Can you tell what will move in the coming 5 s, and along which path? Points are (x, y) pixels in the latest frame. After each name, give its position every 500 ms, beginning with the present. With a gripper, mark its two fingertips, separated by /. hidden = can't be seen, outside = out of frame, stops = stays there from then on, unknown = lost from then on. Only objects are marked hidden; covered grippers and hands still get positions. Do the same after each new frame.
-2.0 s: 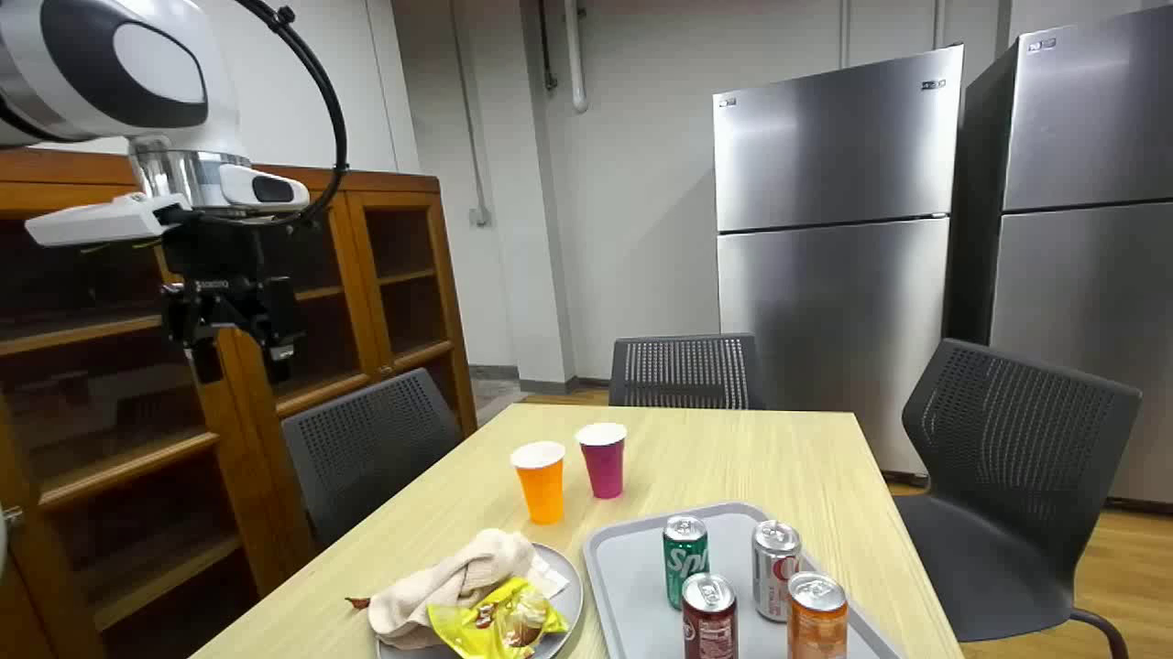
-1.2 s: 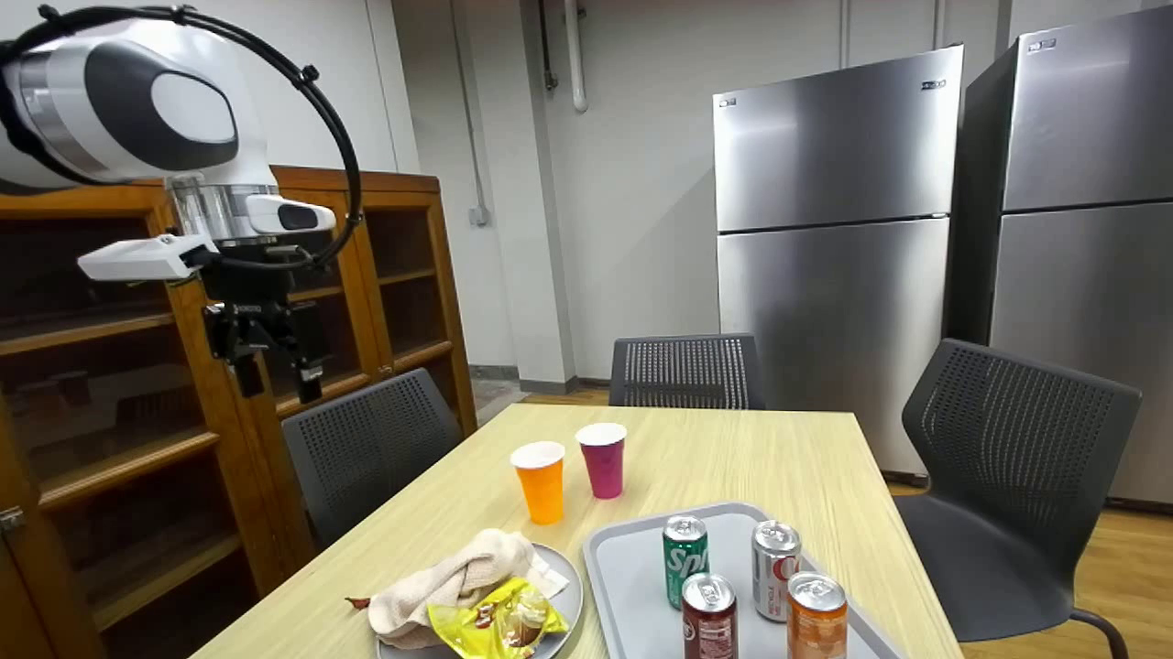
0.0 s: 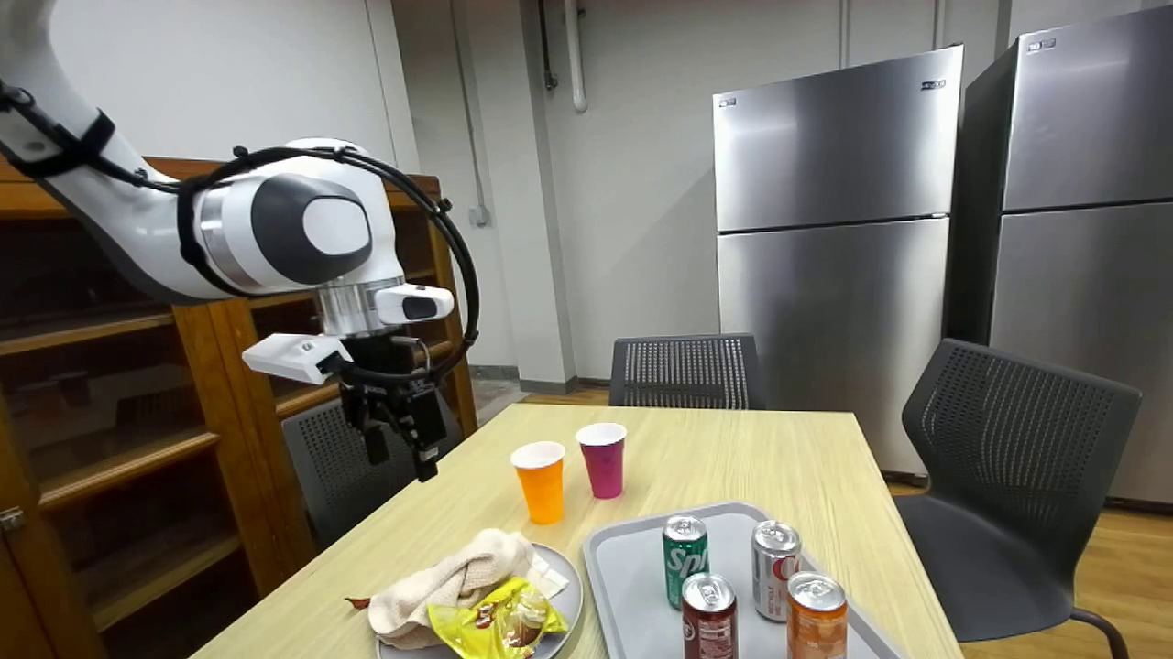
yellow snack bag: (499, 622) (499, 622) (499, 622) (499, 622) (499, 622) (498, 623) (497, 624) (497, 618) (491, 587) (459, 529) (406, 485)
gripper: (429, 473)/(381, 461) (458, 520)/(416, 500) (473, 577)/(437, 550) (491, 611)/(460, 580) (498, 628)/(474, 592) (497, 621)/(476, 585) (494, 619)/(482, 599) (494, 607)/(493, 607) (490, 579)/(490, 579) (468, 514)/(468, 514) (398, 472)/(398, 472)

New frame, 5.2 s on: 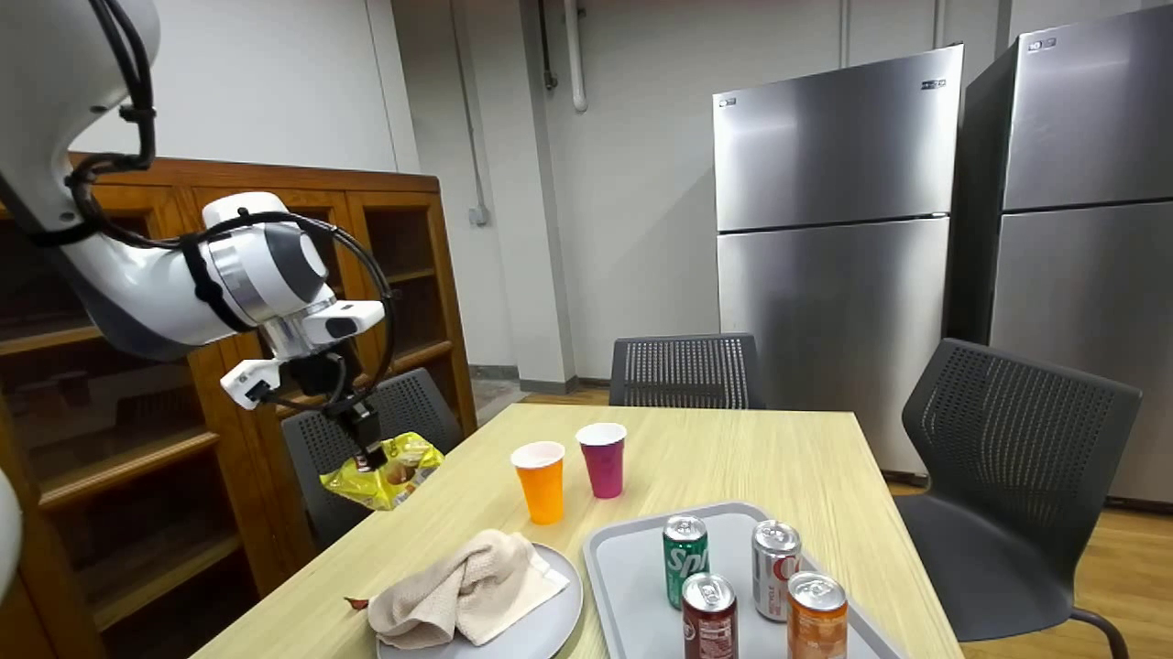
yellow snack bag: (383, 472) (380, 477) (379, 484) (384, 499) (388, 506) (390, 514) (392, 524) stops
gripper: (381, 462)/(381, 462) (375, 459)/(374, 459) (376, 475)/(376, 475) (383, 489)/(383, 489) (386, 497)/(385, 497) (389, 501)/(389, 501) (392, 491)/(380, 489) (387, 475)/(366, 476) (384, 481)/(360, 484) (388, 511)/(361, 514) (407, 548)/(381, 545)

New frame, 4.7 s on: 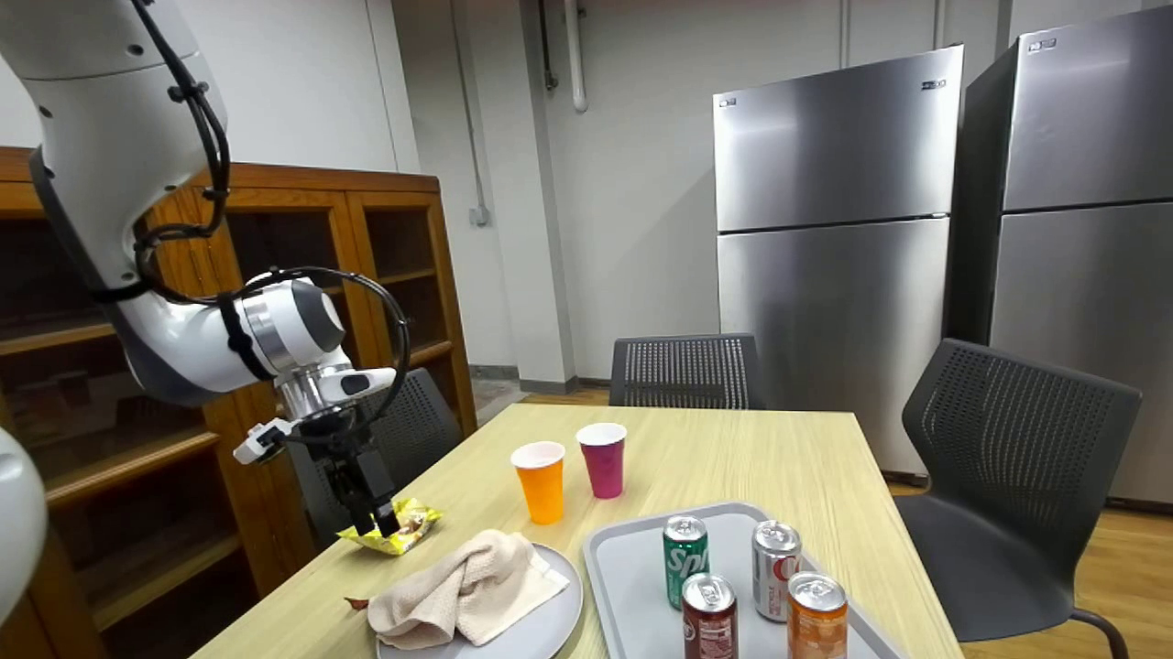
beige cloth towel: (467, 589) (467, 589) (467, 589) (467, 589) (467, 589) (467, 591) (467, 591) (467, 590) (454, 576) (413, 552) (358, 540)
gripper: (394, 529)/(368, 529) (421, 562)/(396, 555) (454, 572)/(431, 558) (461, 566)/(444, 544) (467, 562)/(455, 538) (478, 570)/(467, 545) (482, 578)/(474, 555) (479, 575)/(476, 567) (461, 555)/(460, 552) (420, 524)/(419, 521) (369, 507)/(367, 505)

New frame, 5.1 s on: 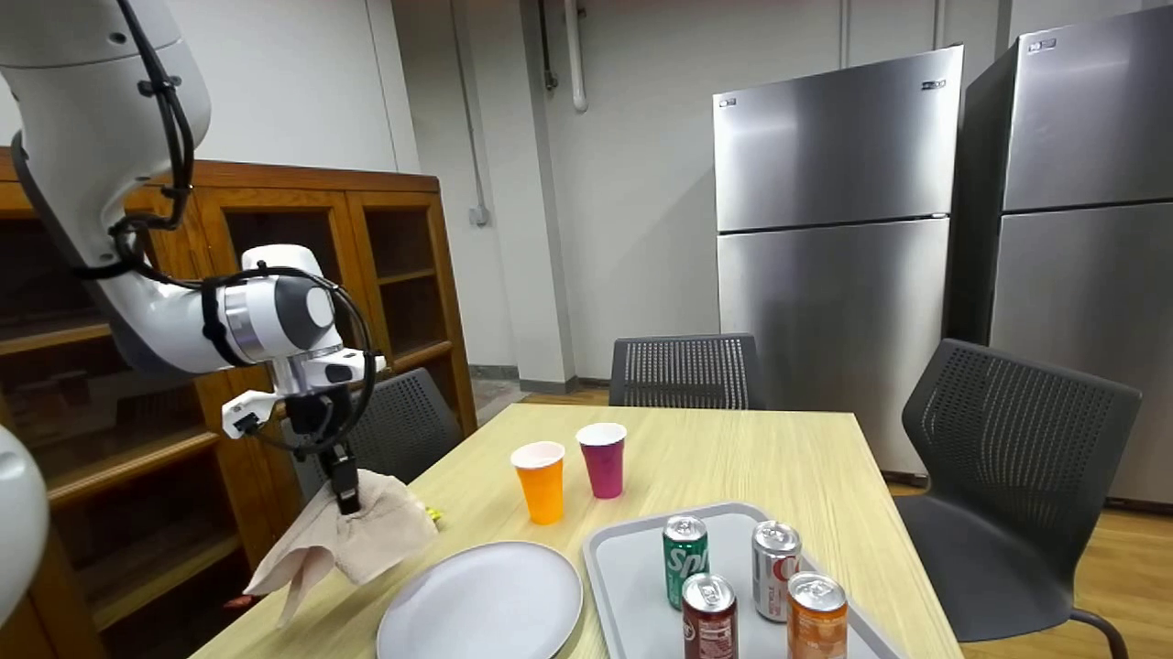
beige cloth towel: (343, 538) (303, 552) (304, 567) (325, 568) (334, 576) (339, 588) stops
gripper: (354, 509)/(352, 507) (316, 523)/(313, 521) (320, 537)/(318, 535) (343, 539)/(341, 538) (350, 547)/(347, 545) (359, 539)/(350, 531) (376, 512)/(364, 501) (397, 494)/(386, 481) (440, 490)/(427, 476) (510, 502)/(495, 482) (574, 510)/(558, 483)

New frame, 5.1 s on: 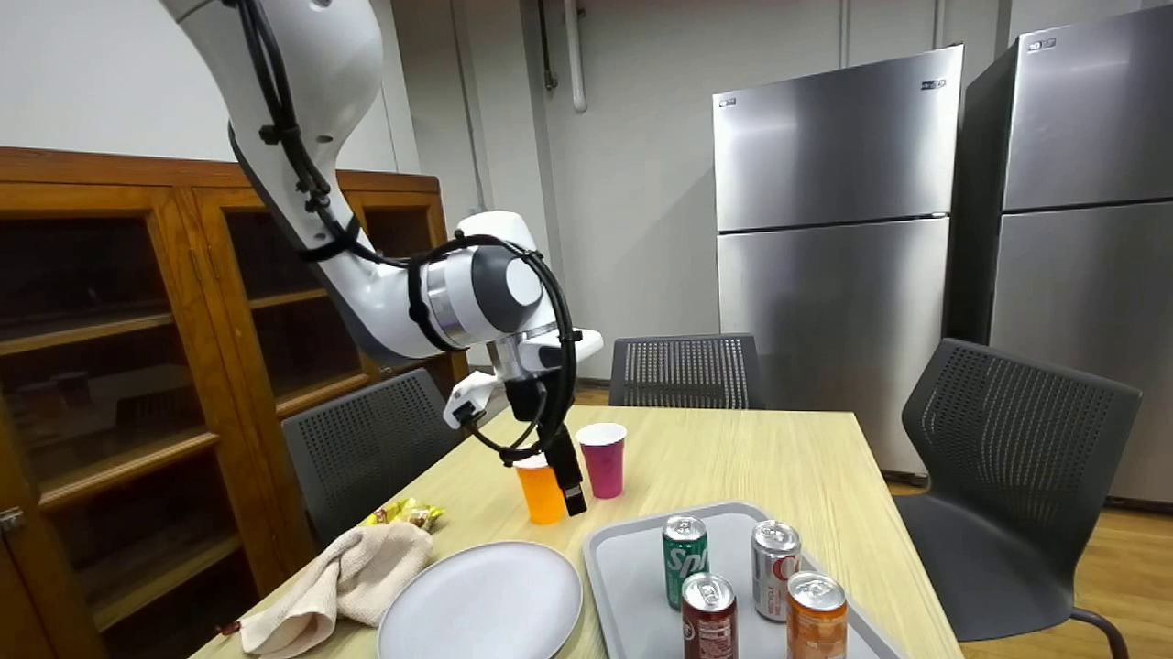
green Sprite can: (686, 562) (686, 562) (686, 562) (686, 562) (686, 562) (686, 563) (687, 565) (652, 542) (594, 519) (524, 518) (456, 521)
gripper: (580, 510)/(564, 483) (621, 514)/(606, 483) (653, 517)/(641, 484) (674, 530)/(664, 496) (684, 551)/(675, 516) (686, 565)/(680, 529) (686, 565)/(682, 540) (664, 543)/(660, 519) (596, 516)/(590, 494) (514, 514)/(509, 494) (453, 516)/(446, 498)

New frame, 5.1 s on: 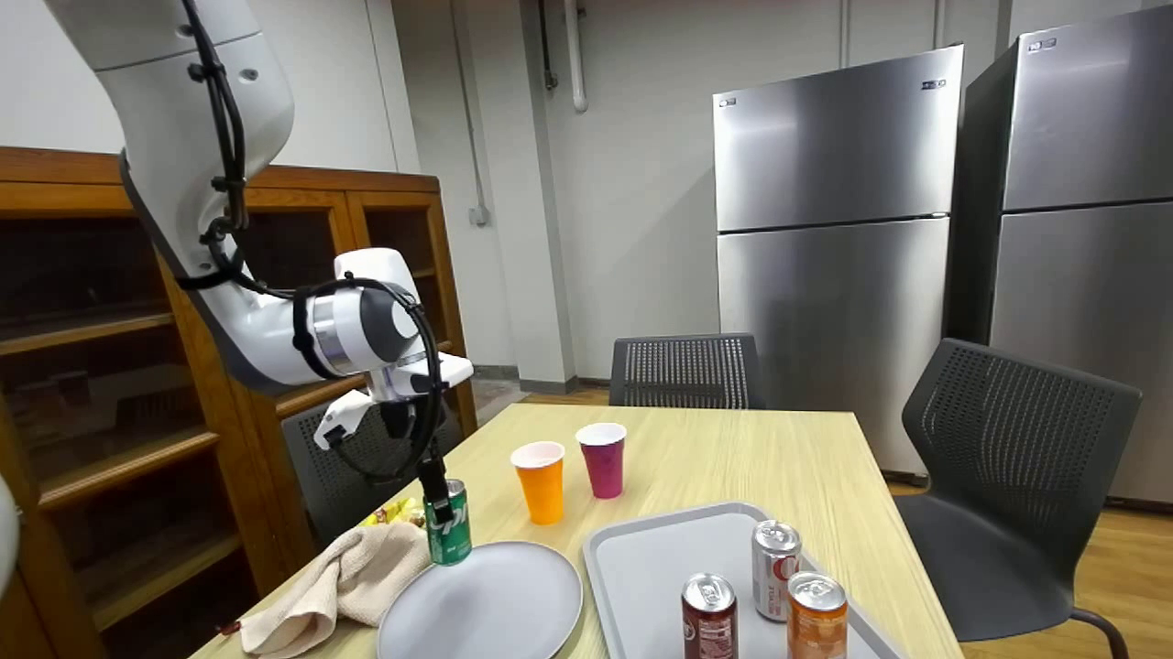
green Sprite can: (447, 522) (444, 535) (449, 542) (456, 542) (458, 550) stops
gripper: (448, 517)/(441, 500) (444, 531)/(436, 514) (450, 534)/(442, 519) (457, 535)/(450, 519) (460, 535)/(450, 514) (465, 509)/(450, 489) (479, 494)/(456, 476) (519, 506)/(492, 486) (568, 536)/(542, 507) (620, 576)/(595, 537) (668, 599)/(645, 552)

